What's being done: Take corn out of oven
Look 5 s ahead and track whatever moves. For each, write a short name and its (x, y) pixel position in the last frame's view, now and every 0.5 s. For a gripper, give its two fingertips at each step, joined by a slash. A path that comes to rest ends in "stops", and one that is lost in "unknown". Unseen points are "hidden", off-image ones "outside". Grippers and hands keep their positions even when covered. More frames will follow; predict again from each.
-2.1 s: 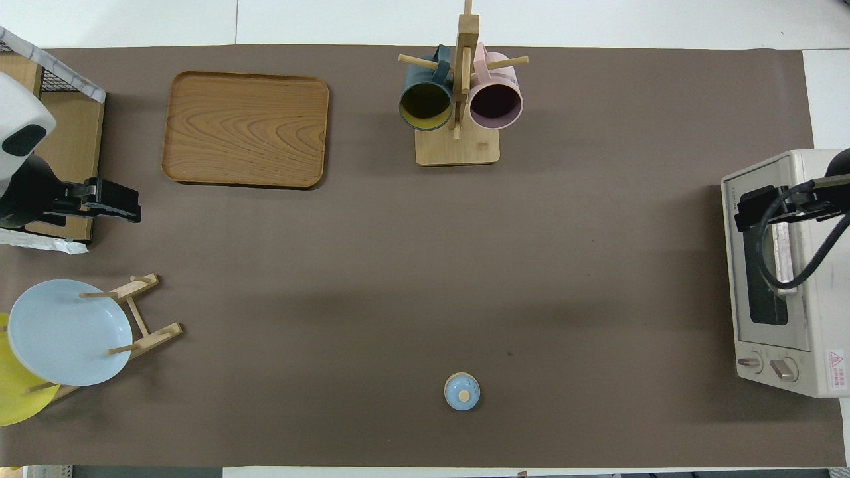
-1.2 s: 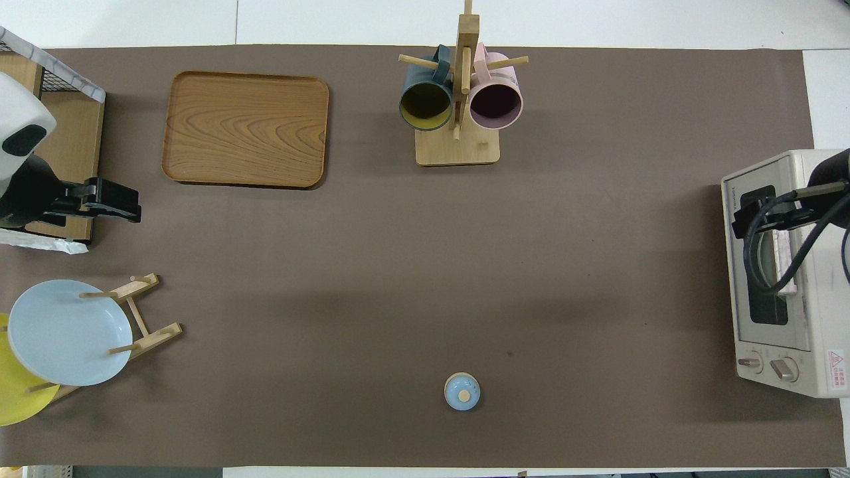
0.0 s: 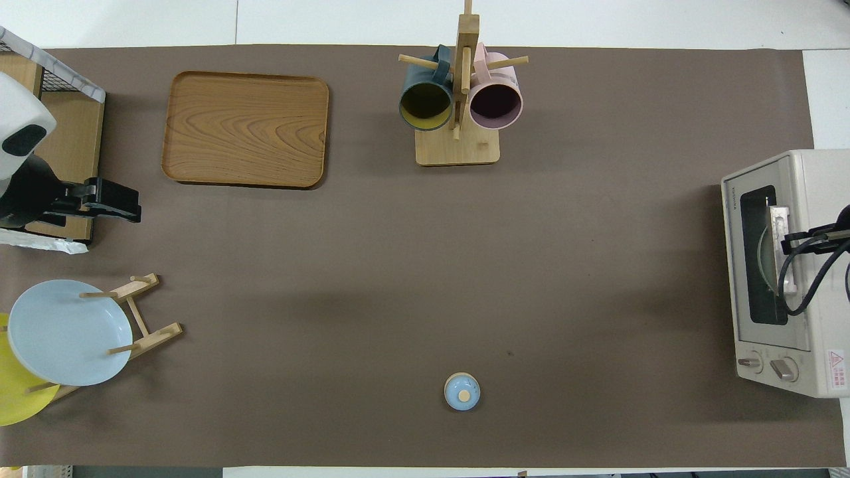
toaster oven door with glass window: (765, 254) (765, 254) (764, 254) (762, 254) (749, 254) (722, 255) (701, 257) (693, 258) stops
robot's right gripper: (788, 247)/(788, 247) (789, 252)/(789, 252) (788, 255)/(787, 255) (781, 255)/(780, 255) (754, 255)/(753, 255) (703, 253)/(702, 253) (658, 250)/(657, 251) (639, 253)/(639, 253) (636, 253)/(636, 253) (635, 251)/(635, 251) (632, 246)/(631, 246)

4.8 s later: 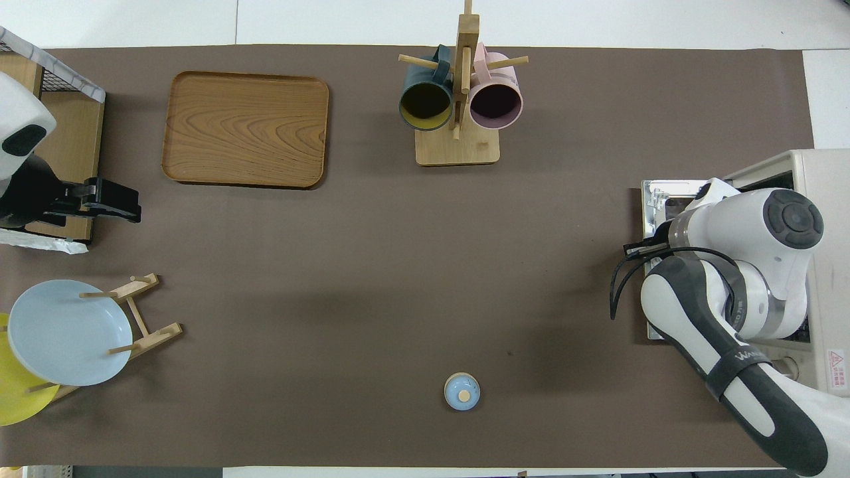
light green plate: hidden hidden hidden (758, 253) (756, 252) (755, 252) (745, 249) (703, 239) (630, 238) (510, 255) (447, 266)
yellow corn cob: hidden hidden hidden hidden (754, 252) (753, 252) (744, 249) (704, 238) (636, 236) (523, 252) (461, 264)
robot's right gripper: (635, 251)/(635, 251) (636, 236)/(635, 236) (682, 247)/(664, 250) (707, 255)/(688, 258) (715, 257)/(697, 260) (711, 262)/(697, 264) (705, 263)/(700, 264) (686, 253)/(684, 254) (581, 254)/(580, 254) (447, 268)/(446, 268) (401, 274)/(400, 274)

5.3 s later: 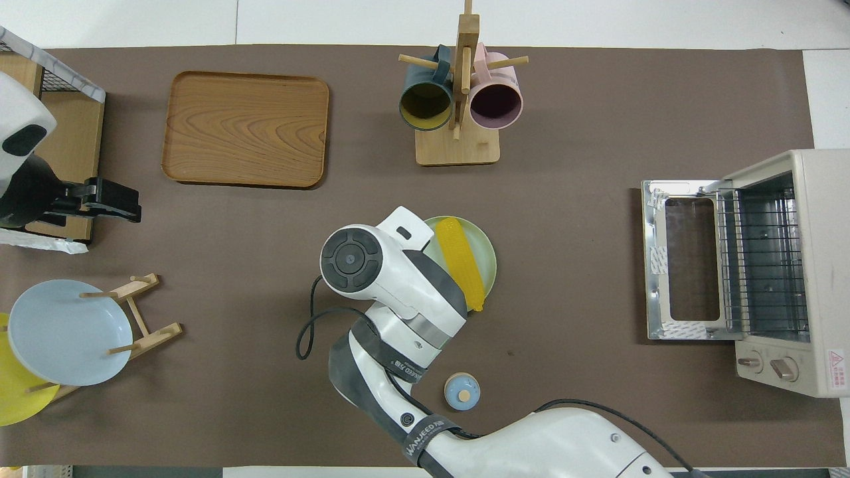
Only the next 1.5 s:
robot's left gripper: (132, 211)/(61, 216) (132, 213)/(61, 217) (184, 229)/(114, 228) (338, 247)/(275, 252)
robot's right gripper: (401, 272)/(397, 272) (417, 256)/(408, 256) (536, 246)/(535, 246) (611, 256)/(610, 256)

